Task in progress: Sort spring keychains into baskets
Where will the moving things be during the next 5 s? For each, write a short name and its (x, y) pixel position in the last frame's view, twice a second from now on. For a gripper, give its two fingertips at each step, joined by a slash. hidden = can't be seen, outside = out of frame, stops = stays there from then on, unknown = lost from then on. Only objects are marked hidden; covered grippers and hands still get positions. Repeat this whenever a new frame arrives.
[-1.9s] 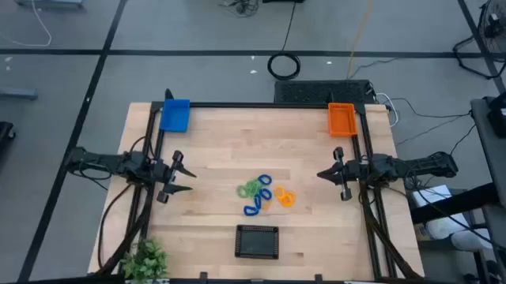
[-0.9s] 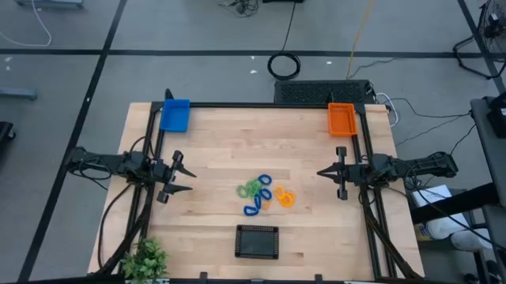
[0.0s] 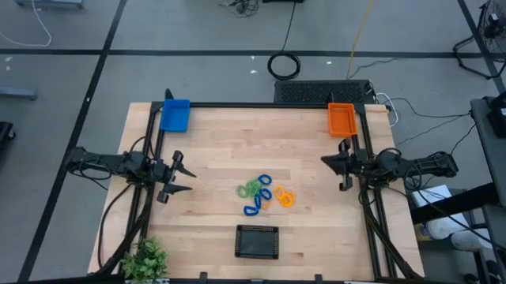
yellow spring keychain: (279, 192) (279, 192) (279, 192) (279, 192) (279, 192) (279, 192) (279, 192) (279, 192) (269, 180) (264, 165) (261, 157)
robot's left gripper: (196, 178)/(192, 189) (196, 178)/(192, 189) (196, 178)/(192, 189) (196, 178)/(192, 189) (196, 178)/(192, 189) (196, 178)/(192, 189) (196, 178)/(192, 189) (196, 178)/(192, 189) (196, 178)/(192, 189) (189, 171)/(187, 184) (194, 142)/(197, 153)
robot's right gripper: (320, 160)/(320, 160) (299, 173)/(300, 166) (285, 198)/(285, 188) (278, 202)/(276, 192) (278, 202)/(277, 192) (281, 199)/(280, 194) (281, 198)/(281, 197) (278, 197)/(278, 196) (270, 183)/(270, 182) (264, 170)/(264, 169) (264, 157)/(264, 156)

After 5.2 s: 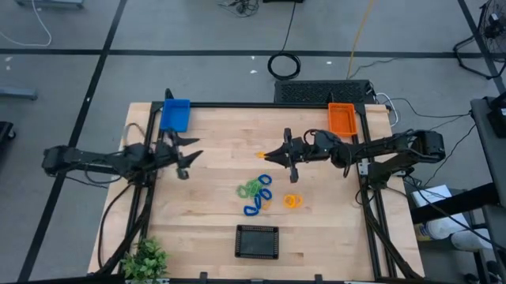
robot's left gripper: (204, 140)/(207, 152) (248, 151)/(249, 163) (264, 155)/(263, 167) (264, 153)/(264, 165) (264, 163)/(264, 163) (256, 153)/(256, 153) (212, 121)/(212, 121) (176, 107)/(176, 107) (174, 114)/(175, 114) (173, 114)/(176, 115) (178, 115)/(184, 119)
robot's right gripper: (265, 157)/(265, 157) (265, 165)/(265, 164) (265, 164)/(265, 163) (265, 165)/(265, 164) (265, 170)/(265, 170) (267, 174)/(266, 165) (275, 164)/(276, 152) (278, 162)/(280, 151) (278, 162)/(280, 152) (278, 168)/(280, 157) (278, 168)/(280, 158)

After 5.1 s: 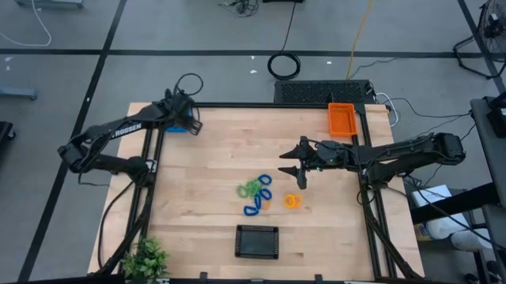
robot's left gripper: (187, 117)/(192, 120) (225, 148)/(223, 155) (233, 169)/(229, 176) (232, 174)/(228, 181) stops
robot's right gripper: (278, 168)/(279, 158) (281, 186)/(278, 175) (293, 208)/(290, 196) (295, 211)/(293, 200) (293, 212)/(290, 201) (292, 213)/(290, 204) (292, 210)/(291, 207) stops

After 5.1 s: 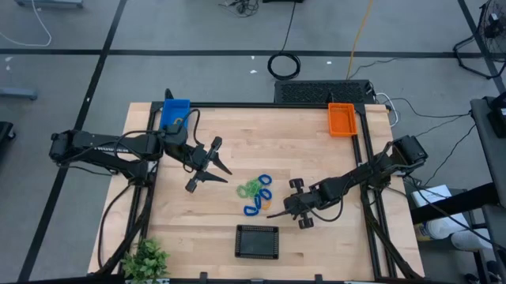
yellow spring keychain: hidden hidden (285, 194) (277, 173) (270, 155) (269, 139) (270, 131) (267, 139) (264, 147) (263, 152) (263, 154)
robot's left gripper: (232, 174)/(228, 181) (232, 174)/(228, 181) (232, 174)/(228, 181) (232, 174)/(228, 181) (232, 174)/(228, 181) (235, 170)/(232, 177) (243, 129)/(245, 136) (249, 133)/(250, 140) (258, 145)/(257, 152) (258, 141)/(258, 152) (258, 148)/(257, 161)
robot's right gripper: (289, 208)/(289, 207) (287, 207)/(287, 206) (283, 198)/(283, 197) (275, 177)/(276, 176) (265, 160)/(265, 159) (268, 136)/(268, 135) (267, 138)/(267, 137) (266, 152)/(266, 151) (265, 157)/(265, 156) (265, 157)/(264, 156) (265, 161)/(264, 160)

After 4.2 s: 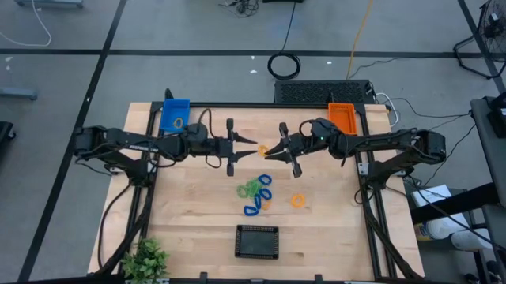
yellow spring keychain: (263, 151) (263, 153) (263, 155) (263, 157) stops
robot's left gripper: (258, 143)/(258, 150) (257, 144)/(257, 157) (260, 149)/(259, 162) (263, 149)/(262, 161) (263, 150)/(262, 160) (263, 154)/(262, 164) stops
robot's right gripper: (265, 156)/(264, 155) (265, 159)/(264, 158) (265, 161)/(264, 160) (265, 164)/(264, 163) stops

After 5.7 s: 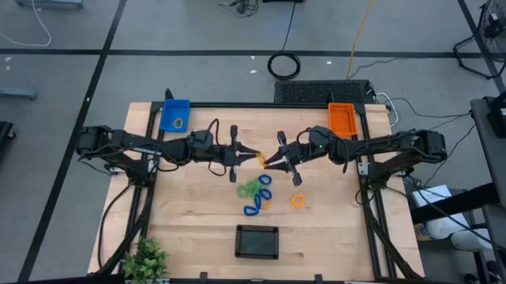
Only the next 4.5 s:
yellow spring keychain: (261, 159) (247, 146) (217, 118) hidden hidden (178, 123) (178, 123) hidden hidden hidden
robot's left gripper: (259, 153)/(259, 153) (251, 150)/(251, 150) (211, 114)/(211, 114) (176, 106)/(176, 106) (171, 108)/(171, 108) (168, 108)/(174, 109) (199, 109)/(204, 112) (227, 131)/(228, 136) stops
robot's right gripper: (264, 167)/(263, 165) (262, 162)/(261, 153) (262, 163)/(261, 150) (262, 163)/(261, 150) (262, 163)/(261, 150) (262, 163)/(261, 150) (262, 163)/(261, 149) (269, 193)/(265, 179) (298, 206)/(296, 193) (302, 212)/(299, 200)

